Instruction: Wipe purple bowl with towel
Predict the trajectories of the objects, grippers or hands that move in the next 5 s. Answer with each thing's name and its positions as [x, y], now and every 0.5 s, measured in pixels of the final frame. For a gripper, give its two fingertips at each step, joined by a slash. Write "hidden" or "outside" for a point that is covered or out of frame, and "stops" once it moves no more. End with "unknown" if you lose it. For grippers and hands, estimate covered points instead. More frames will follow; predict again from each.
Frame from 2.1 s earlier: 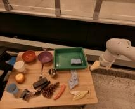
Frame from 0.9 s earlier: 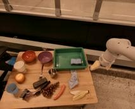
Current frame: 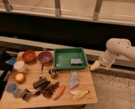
light blue towel: [73, 80] [73, 80] [73, 80] [73, 80] [73, 80] [73, 80] [73, 80] [73, 81] [73, 76] [71, 69] [69, 63]
robot's right gripper: [93, 69]/[107, 68] [88, 69]/[102, 66] [77, 72]/[91, 67] [77, 73]/[91, 67] [74, 78]/[86, 73] [72, 79]/[84, 75] [70, 82]/[80, 79] [73, 83]/[77, 81] [74, 77]/[76, 76] [70, 65]/[73, 65] [70, 64]/[72, 63]

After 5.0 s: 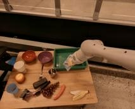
light blue towel: [69, 63] [63, 59] [50, 54] [41, 52] [41, 51] [38, 50] [40, 52] [43, 54] [45, 57] [45, 58] [44, 57]
robot's right gripper: [70, 64]/[72, 63] [65, 61]/[67, 59] [50, 55]/[53, 54] [42, 54]/[45, 52] [42, 53]/[45, 51] [40, 51]/[42, 50] [42, 53]/[44, 52] [42, 53]/[45, 52] [47, 57]/[50, 57] [49, 57]/[52, 56] [44, 56]/[46, 55]

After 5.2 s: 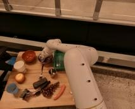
purple bowl: [45, 58] [45, 58] [45, 58] [45, 58] [44, 58] [45, 58] [45, 58] [45, 58] [44, 59] [42, 59] [42, 59]
robot's right gripper: [43, 56]/[45, 56] [46, 59]/[49, 58] [47, 56]/[49, 56] [41, 58]/[43, 57] [45, 60]/[48, 59] [47, 56]/[50, 56] [42, 56]/[44, 56] [45, 59]/[47, 58] [50, 59]/[53, 58] [45, 56]/[48, 55] [44, 56]/[46, 55]

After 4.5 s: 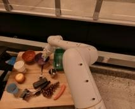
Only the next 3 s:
light blue towel: [45, 56] [43, 55] [42, 57] [45, 57] [43, 55] [43, 55] [43, 56]
robot's right gripper: [45, 56]/[48, 55] [44, 56]/[46, 55] [43, 57]/[45, 56] [46, 57]/[49, 57] [45, 55]/[47, 54] [38, 58]/[41, 57] [43, 58]/[46, 57]

